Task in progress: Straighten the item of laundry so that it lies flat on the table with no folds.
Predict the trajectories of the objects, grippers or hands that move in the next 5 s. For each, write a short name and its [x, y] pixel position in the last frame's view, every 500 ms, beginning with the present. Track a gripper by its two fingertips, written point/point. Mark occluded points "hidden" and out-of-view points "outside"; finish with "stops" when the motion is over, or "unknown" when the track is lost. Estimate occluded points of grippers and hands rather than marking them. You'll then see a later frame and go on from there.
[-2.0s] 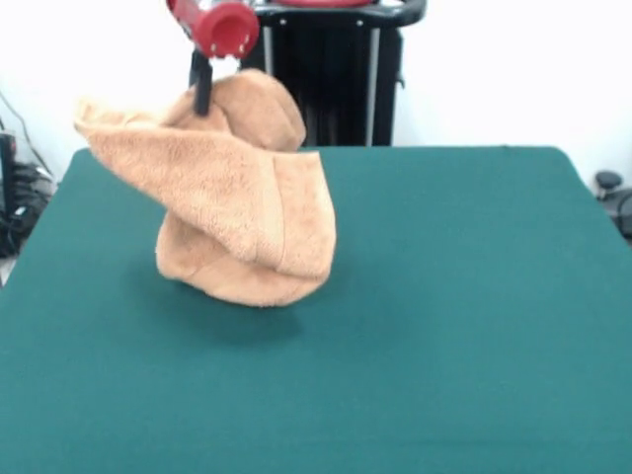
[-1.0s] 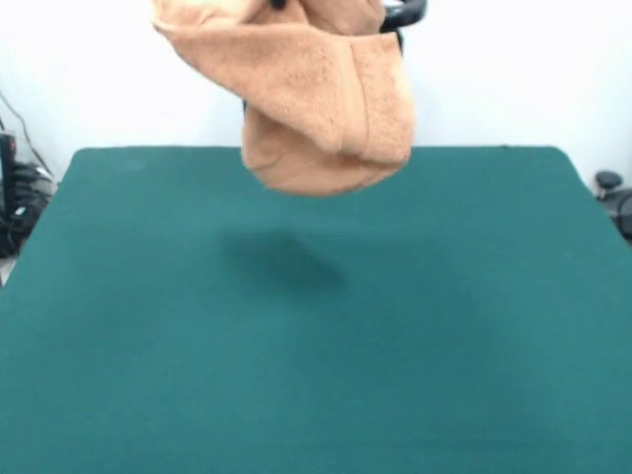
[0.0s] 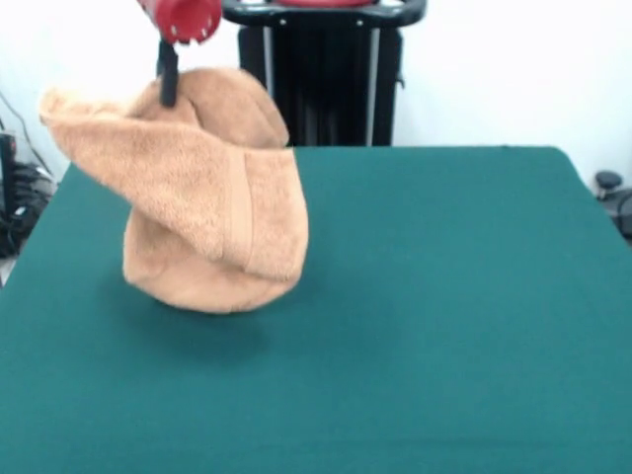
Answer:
orange towel: [196, 186] [227, 221] [271, 205] [319, 169] [306, 162] [279, 145] [277, 142] [285, 175] [282, 253] [297, 270] [340, 141]
gripper: [164, 96]/[163, 95] [205, 142]/[204, 141] [269, 119]/[268, 118] [304, 90]/[303, 89] [286, 88]/[285, 87] [241, 64]/[240, 62] [251, 38]/[250, 36] [271, 52]/[270, 51] [244, 183]/[242, 182] [270, 203]/[269, 202] [325, 47]/[323, 46]

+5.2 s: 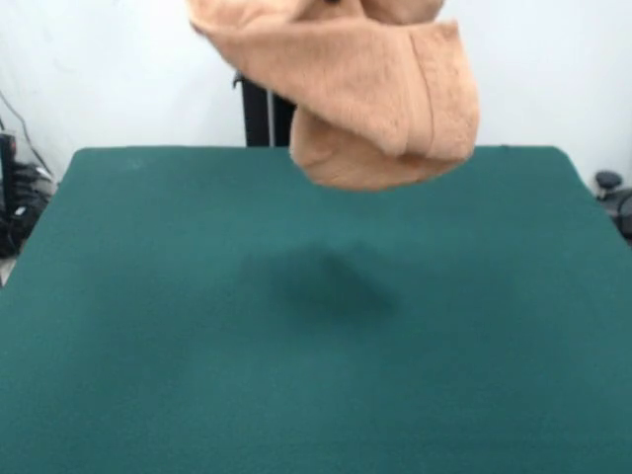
orange towel: [360, 67] [335, 62] [262, 96] [153, 152] [94, 205] [98, 254] [128, 304] [136, 319] [139, 320] [175, 319] [234, 329]
gripper: outside outside outside [106, 48]/[105, 47] [52, 94]/[51, 93] [46, 127]/[44, 126] [126, 177]/[123, 176] [146, 192]/[143, 191] [143, 189]/[140, 188] [182, 185]/[179, 184] [255, 220]/[252, 219]

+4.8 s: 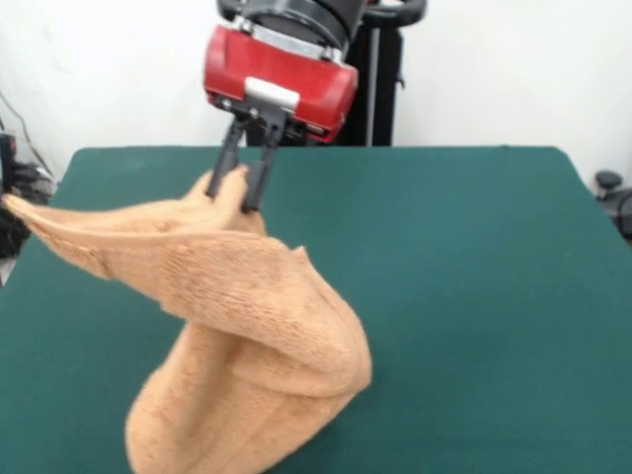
orange towel: [222, 321] [253, 342] [246, 348] [232, 339] [209, 318] [168, 273] [143, 280] stops
gripper: [236, 204]/[232, 203] [258, 240]/[255, 239] [231, 241]/[228, 240] [215, 228]/[212, 227] [188, 205]/[186, 204] [147, 164]/[145, 163] [120, 138]/[82, 115] [73, 89]/[35, 63] [75, 112]/[38, 91] [76, 159]/[52, 144] [133, 184]/[109, 173]

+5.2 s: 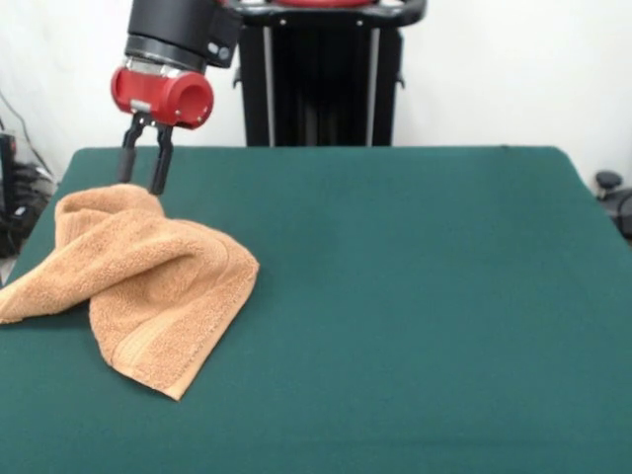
gripper: [147, 188]/[124, 179] [151, 183]/[133, 176] [156, 180]/[137, 177] [151, 172]/[132, 172] [137, 194]/[121, 193] [125, 232]/[114, 228] [138, 240]/[128, 235] [152, 239]/[140, 236] [163, 254]/[152, 250] [193, 272]/[181, 267] [222, 280]/[208, 273]

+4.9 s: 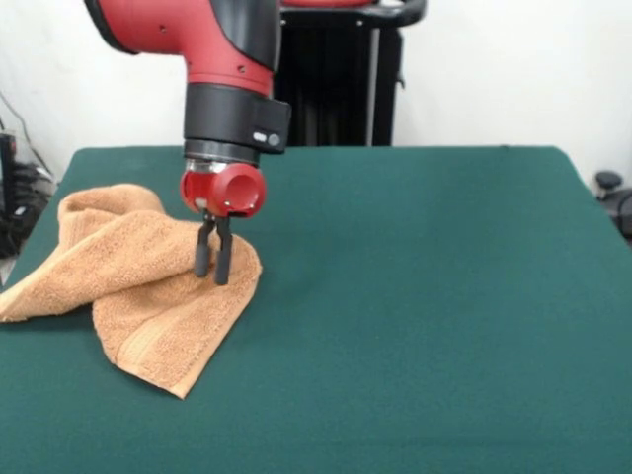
orange towel: [143, 280] [143, 280] [143, 280] [143, 280] [141, 281] [138, 282] [144, 283] [155, 284] [161, 284] [167, 285] [175, 290]
gripper: [218, 279]/[204, 273] [235, 271]/[219, 262] [198, 241]/[184, 231] [172, 234]/[161, 223] [174, 254]/[162, 244] [166, 267]/[154, 257] [186, 274]/[171, 264] [213, 278]/[195, 268] [212, 283]/[194, 272] [227, 296]/[208, 284] [233, 305]/[216, 292]

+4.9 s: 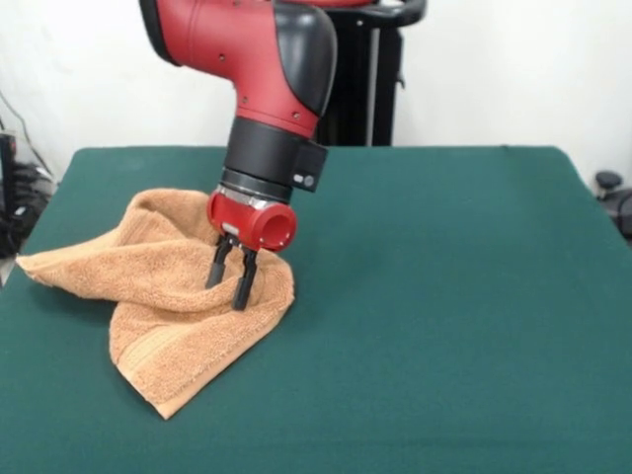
orange towel: [174, 289] [181, 293] [194, 299] [216, 308] [226, 312] [227, 313] [231, 314] [251, 318] [267, 321] [280, 322] [283, 322]
gripper: [233, 304]/[215, 291] [240, 310]/[224, 297] [246, 315]/[230, 301] [273, 325]/[258, 311] [285, 330]/[269, 316] [285, 330]/[269, 316] [286, 330]/[271, 316] [312, 333]/[297, 319] [327, 335]/[312, 320] [339, 332]/[325, 318] [370, 316]/[356, 302]

